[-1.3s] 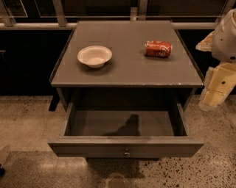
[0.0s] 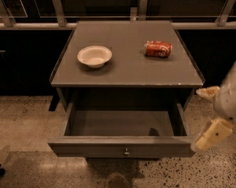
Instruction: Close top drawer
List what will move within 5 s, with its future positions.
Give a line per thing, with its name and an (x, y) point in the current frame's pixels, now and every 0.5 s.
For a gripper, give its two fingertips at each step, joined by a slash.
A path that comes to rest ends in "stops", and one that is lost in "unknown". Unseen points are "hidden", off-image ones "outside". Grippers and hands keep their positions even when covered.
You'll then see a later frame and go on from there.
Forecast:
gray wooden drawer with knob: (126, 127) (126, 127) (126, 127) (126, 127) (126, 127) (126, 126) (126, 123) (125, 115) (125, 112) (125, 111) (125, 107)
white gripper with yellow fingers: (197, 92)/(194, 148) (191, 122)/(182, 158) (184, 139)/(179, 152) (182, 147)/(180, 153) (178, 155)/(178, 158) (173, 157)/(172, 160) (170, 153)/(170, 157) (156, 142)/(156, 145) (149, 136)/(149, 139) (147, 133)/(147, 136) (145, 128)/(145, 131)

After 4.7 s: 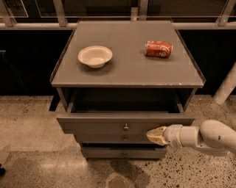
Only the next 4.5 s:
gray wooden drawer with knob: (125, 110) (125, 106) (125, 102) stops
white gripper with yellow fingers: (147, 133)/(147, 136) (144, 126)/(144, 129) (142, 122)/(142, 125) (139, 120)/(140, 122) (141, 120)/(141, 122) (146, 129)/(147, 131) (150, 133)/(150, 136) (151, 132)/(150, 137) (155, 128)/(146, 141) (163, 122)/(147, 148)

